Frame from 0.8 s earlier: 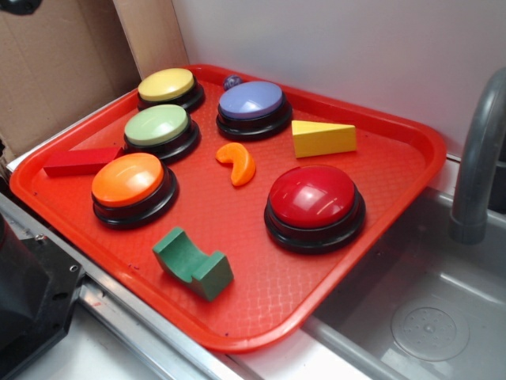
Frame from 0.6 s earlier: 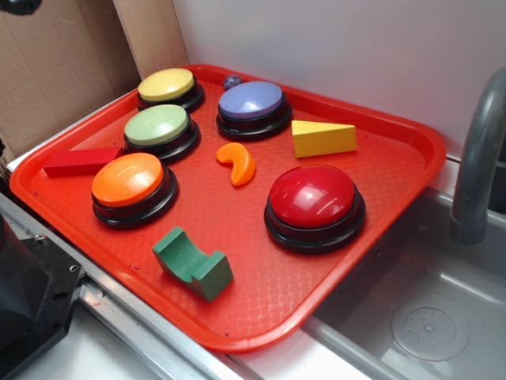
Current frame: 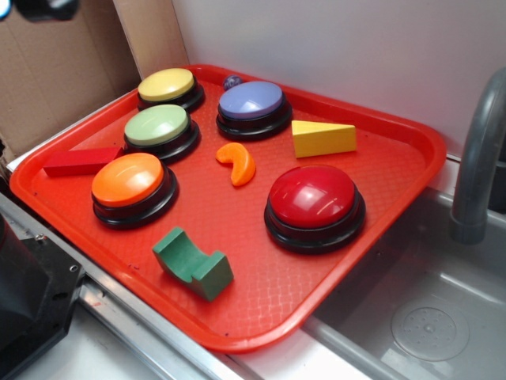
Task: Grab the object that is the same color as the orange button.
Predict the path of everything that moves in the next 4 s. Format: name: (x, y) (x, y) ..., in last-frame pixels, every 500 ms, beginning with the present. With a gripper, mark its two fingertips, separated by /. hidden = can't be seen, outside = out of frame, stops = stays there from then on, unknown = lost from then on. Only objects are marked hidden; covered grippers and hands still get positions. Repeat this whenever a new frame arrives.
orange toy fruit segment: (239, 163) (239, 163) (239, 163) (239, 163) (239, 163) (240, 163) (240, 164) (233, 158) (215, 137)
robot's right gripper: (9, 25)/(64, 24) (111, 71)/(182, 59) (199, 132)/(263, 118) (213, 162)/(272, 151) (221, 178)/(279, 167) (231, 184)/(277, 175) (237, 184)/(269, 177) (225, 187)/(258, 182) (198, 117)/(231, 121)

